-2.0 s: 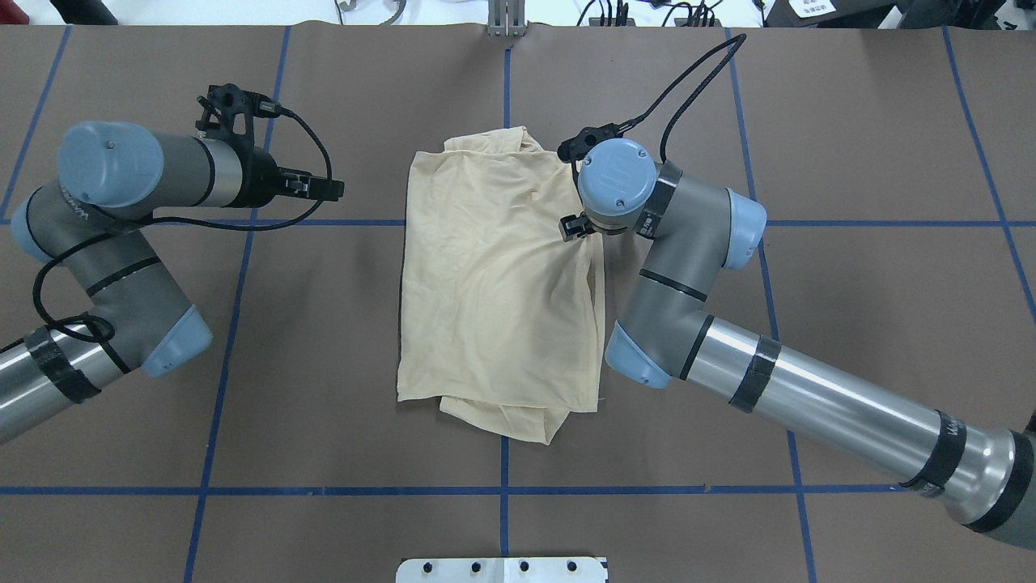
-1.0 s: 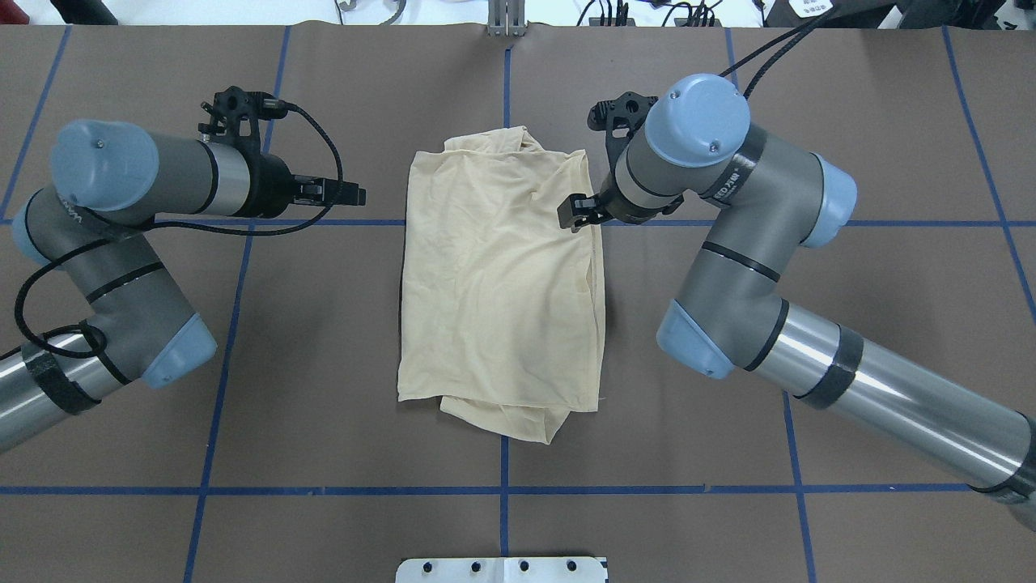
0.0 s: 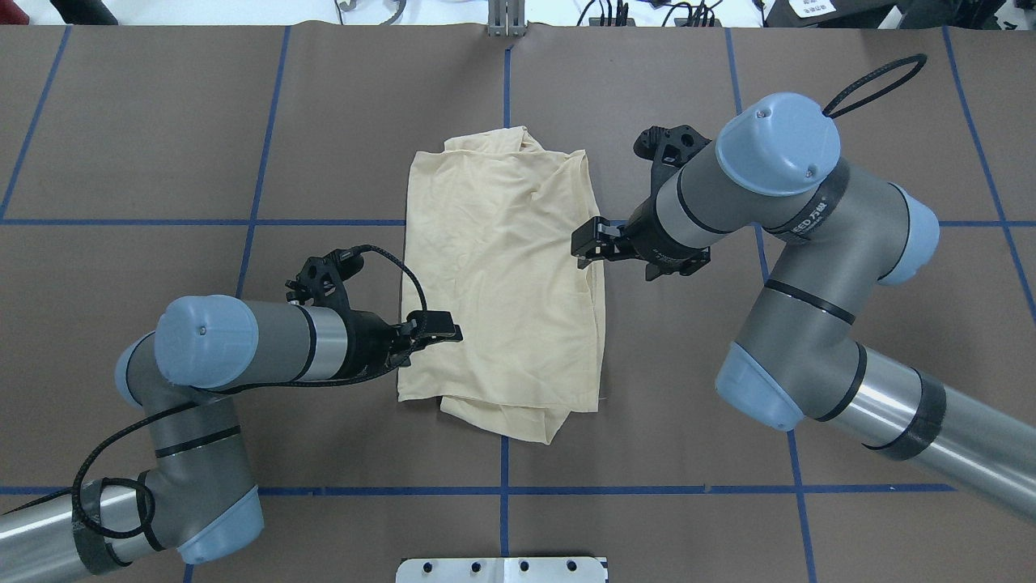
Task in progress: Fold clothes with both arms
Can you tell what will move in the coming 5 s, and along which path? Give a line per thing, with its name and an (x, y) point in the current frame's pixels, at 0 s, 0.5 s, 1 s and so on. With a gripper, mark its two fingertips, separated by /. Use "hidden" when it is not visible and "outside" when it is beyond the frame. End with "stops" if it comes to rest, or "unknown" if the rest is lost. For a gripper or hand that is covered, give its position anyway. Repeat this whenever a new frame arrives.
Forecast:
robot's left gripper: (410, 356)/(458, 334) (400, 378)/(447, 354) (395, 387)/(443, 364) (394, 391)/(442, 368) (393, 395)/(441, 372) (399, 396)/(441, 377) (406, 398)/(440, 383) (411, 402)/(444, 387) stops

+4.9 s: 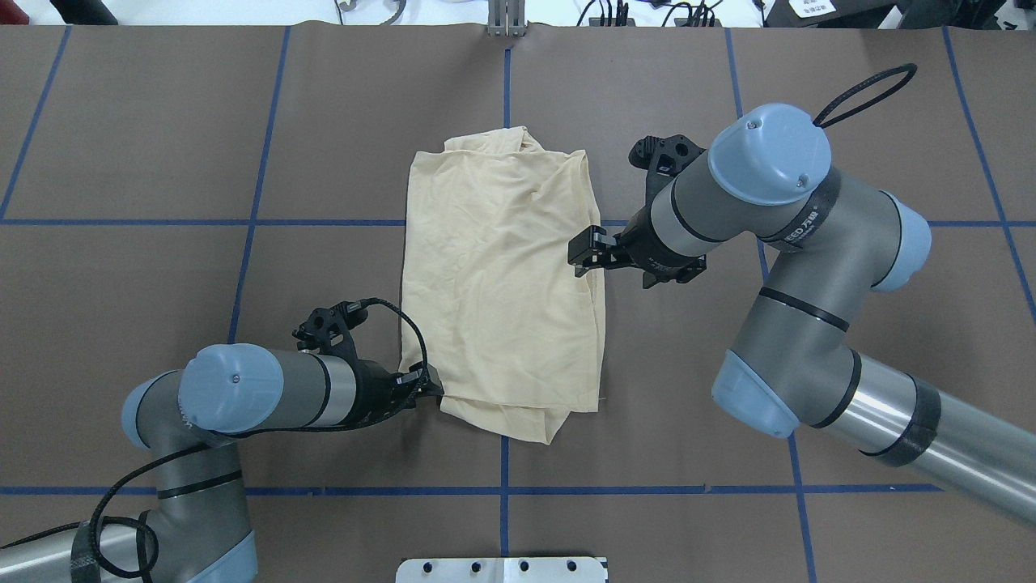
robot's left gripper: (415, 399)/(441, 388) (415, 397)/(440, 385) (414, 394)/(437, 384) (424, 389)/(426, 388) (429, 385)/(430, 385) (429, 388)/(429, 388) (419, 393)/(427, 390) (385, 401)/(435, 379) (386, 404)/(437, 382) (395, 401)/(446, 379) (400, 399)/(448, 378)
robot's right gripper: (579, 272)/(641, 282) (579, 272)/(641, 282) (579, 272)/(641, 282) (579, 272)/(641, 282) (572, 284)/(635, 295) (555, 332)/(616, 346) (549, 344)/(610, 359) (548, 338)/(609, 353) (549, 332)/(609, 348) stops

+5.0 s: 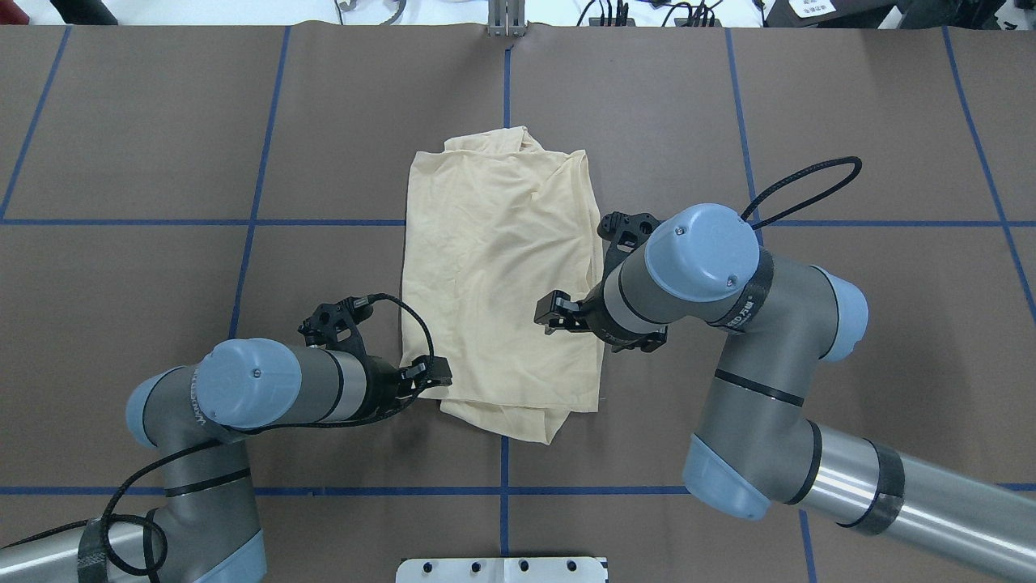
robot's left gripper: (400, 399)/(448, 378) (411, 396)/(448, 380) (418, 394)/(442, 383) (432, 390)/(432, 389) stops
robot's right gripper: (550, 329)/(611, 345) (552, 328)/(613, 343) (553, 326)/(614, 342) (554, 327)/(615, 343) (550, 343)/(610, 359) (544, 366)/(603, 389) (545, 387)/(598, 421) (536, 390)/(587, 425) (537, 389)/(588, 423) (542, 390)/(592, 424) (547, 393)/(590, 422)

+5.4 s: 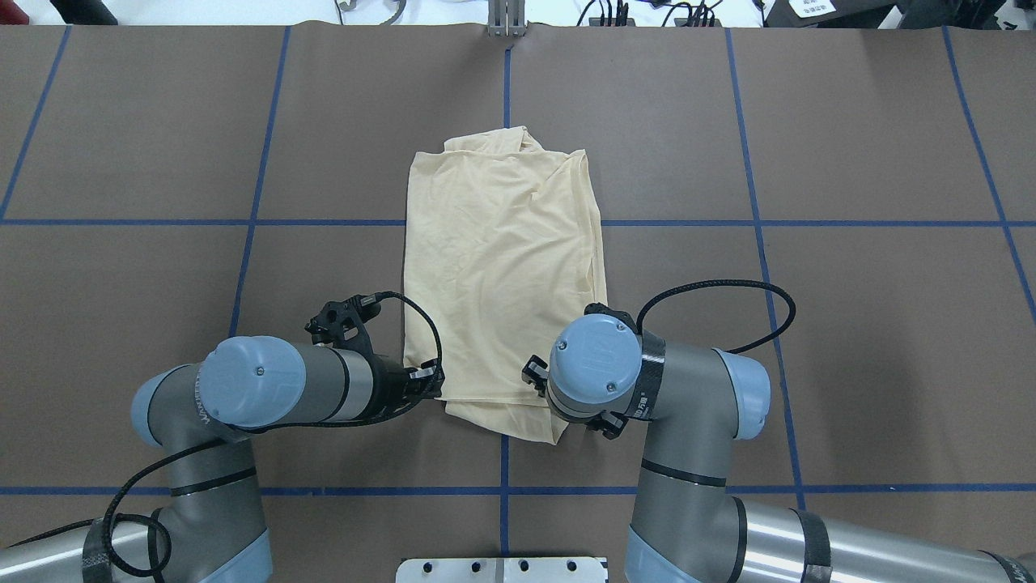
robot's right gripper: (553, 395)/(589, 420) (572, 408)/(573, 409) (573, 409)/(574, 409) (567, 405)/(579, 413) (556, 398)/(589, 420) (556, 399)/(588, 421) (556, 401)/(586, 421) (557, 403)/(586, 421) (560, 405)/(581, 419) (569, 412)/(571, 413) (568, 411)/(569, 412)

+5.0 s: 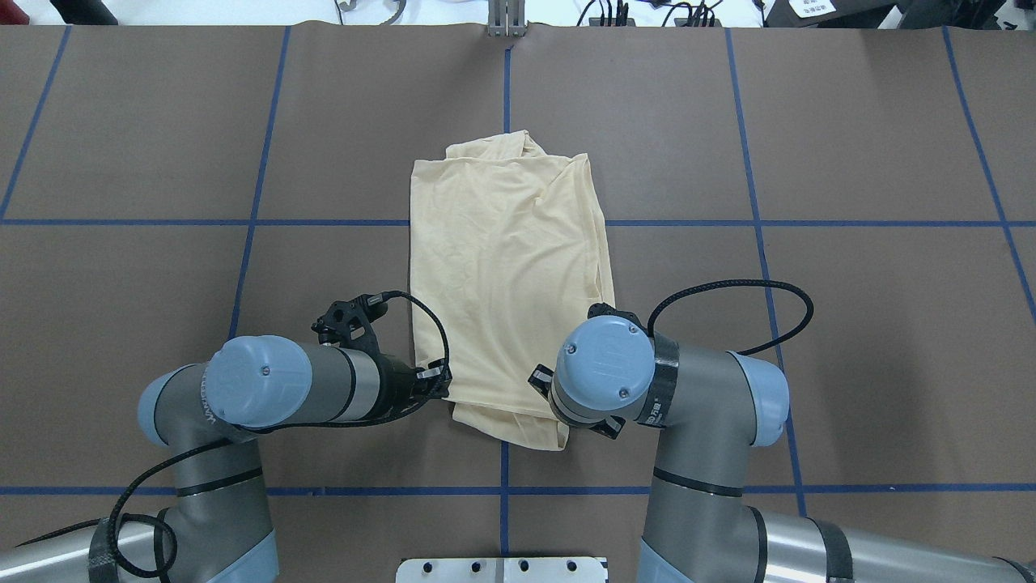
cream folded shirt: (508, 288) (508, 320) (505, 355) (504, 348) (503, 316) (504, 300) (502, 293) (501, 286) stops
robot's left gripper: (444, 391)/(445, 391) (459, 449)/(460, 448) (452, 486)/(453, 486) (435, 468)/(436, 468) (433, 378)/(434, 377) (425, 277)/(426, 277) (429, 243)/(430, 243) (425, 236)/(426, 235) (421, 231)/(422, 230) (425, 229)/(426, 229) (421, 231)/(439, 221)
robot's right gripper: (568, 411)/(569, 412) (570, 431)/(572, 432) (572, 480)/(573, 481) (578, 441)/(580, 442) (583, 368)/(584, 369) (580, 291)/(581, 292) (563, 241)/(564, 242) (557, 222)/(558, 223) (547, 214)/(548, 215) (541, 211)/(543, 212) (538, 203)/(549, 210)

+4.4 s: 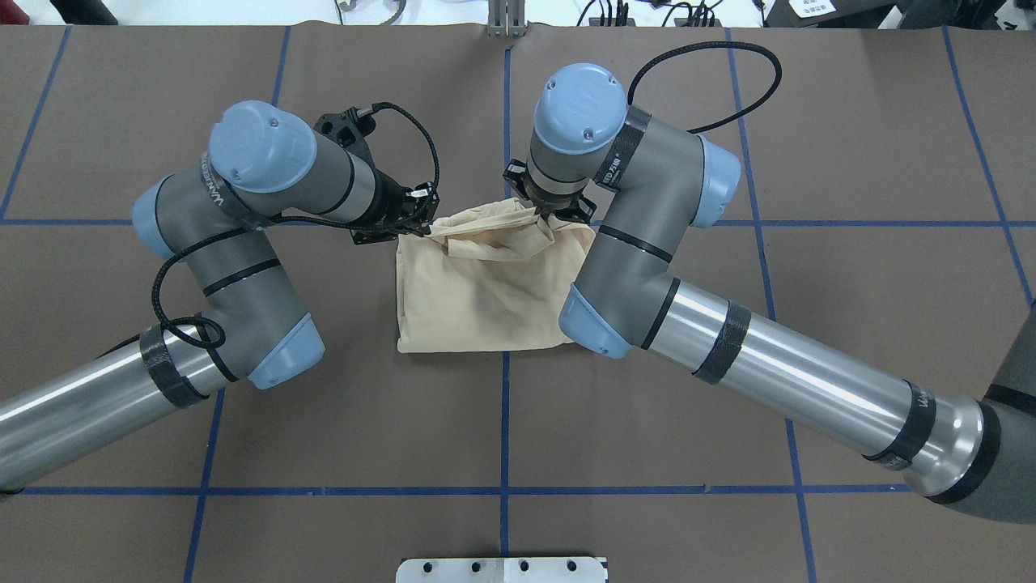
robot's left gripper: (424, 230)/(425, 229) (423, 231)/(436, 223) (389, 218)/(438, 187) (333, 207)/(385, 180) (305, 210)/(358, 185) (301, 209)/(354, 184) (294, 213)/(346, 188) stops
robot's right gripper: (541, 211)/(543, 212) (539, 206)/(547, 211) (525, 178)/(569, 202) (482, 226)/(539, 248) (471, 277)/(531, 281) (464, 259)/(521, 258) (460, 203)/(516, 202) (459, 175)/(514, 174) (473, 174)/(527, 172) (508, 195)/(561, 193) (508, 185)/(562, 183)

